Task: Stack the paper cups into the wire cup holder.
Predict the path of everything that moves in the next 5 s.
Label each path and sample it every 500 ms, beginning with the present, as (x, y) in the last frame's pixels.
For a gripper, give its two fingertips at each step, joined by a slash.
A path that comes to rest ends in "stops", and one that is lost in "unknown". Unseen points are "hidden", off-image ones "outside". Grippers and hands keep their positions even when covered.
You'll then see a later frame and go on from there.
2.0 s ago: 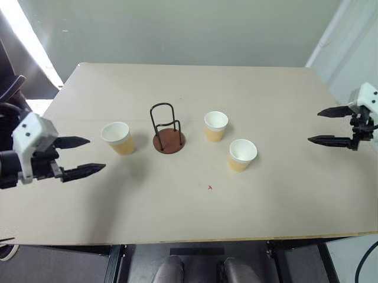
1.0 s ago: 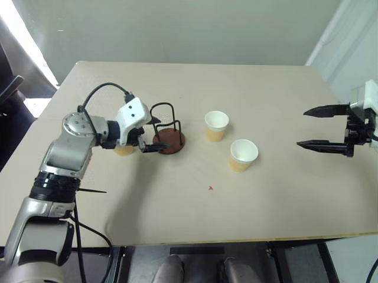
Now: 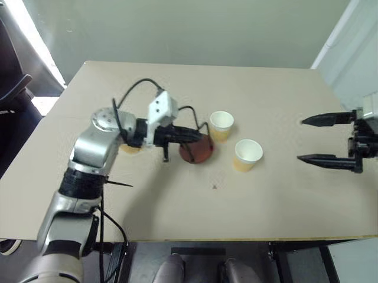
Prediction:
wire cup holder with wooden base: (194, 137) (218, 179) (219, 179) (219, 179) (218, 179) (218, 179) (214, 179) stops
yellow and white paper cup: (247, 155) (247, 155) (247, 155) (247, 155) (246, 155) (247, 154) (239, 118) (228, 156) (214, 176) stops
left gripper: (201, 134)/(201, 139) (227, 180)/(227, 186) (220, 177)/(219, 199) (192, 153)/(197, 177) (164, 128)/(175, 156) (165, 136)/(176, 165) (171, 142)/(179, 170) (171, 144)/(179, 172) (164, 141)/(172, 169) (152, 133)/(166, 157) (153, 133)/(168, 157)
right gripper: (301, 122)/(297, 157) (270, 144)/(273, 180) (270, 144)/(272, 179) (256, 148)/(260, 178) (242, 152)/(249, 177) (247, 156)/(243, 165) (257, 115)/(239, 136) (236, 155)/(227, 171) (227, 102)/(231, 131) (216, 116)/(219, 139) (216, 126)/(215, 140)

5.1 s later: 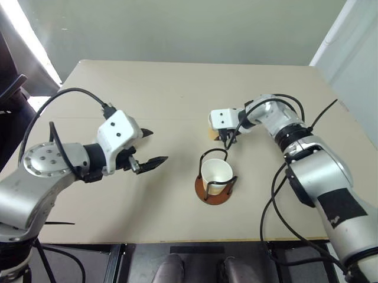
yellow and white paper cup: (219, 125) (236, 97) (231, 136) (220, 154) (210, 173) (212, 174) stops
yellow and white paper cup: (119, 136) (122, 136) (113, 139) (112, 139) hidden (116, 138) (116, 138) (124, 127) (177, 131) (214, 145) (214, 157)
left gripper: (154, 133)/(168, 157) (157, 132)/(170, 158) (165, 136)/(176, 163) (164, 135)/(174, 162) (148, 131)/(160, 156) (107, 124)/(118, 144) (123, 137)/(129, 149) (131, 133)/(135, 138) (175, 134)/(181, 145) (207, 142)/(212, 159) (207, 136)/(203, 160)
right gripper: (216, 128)/(214, 140) (243, 97)/(234, 109) (246, 130)/(236, 149) (228, 145)/(227, 165) (223, 133)/(241, 167) (273, 90)/(278, 120) (276, 93)/(280, 126) (282, 91)/(283, 124) (288, 116)/(291, 154) (290, 134)/(295, 176) (289, 133)/(293, 172)

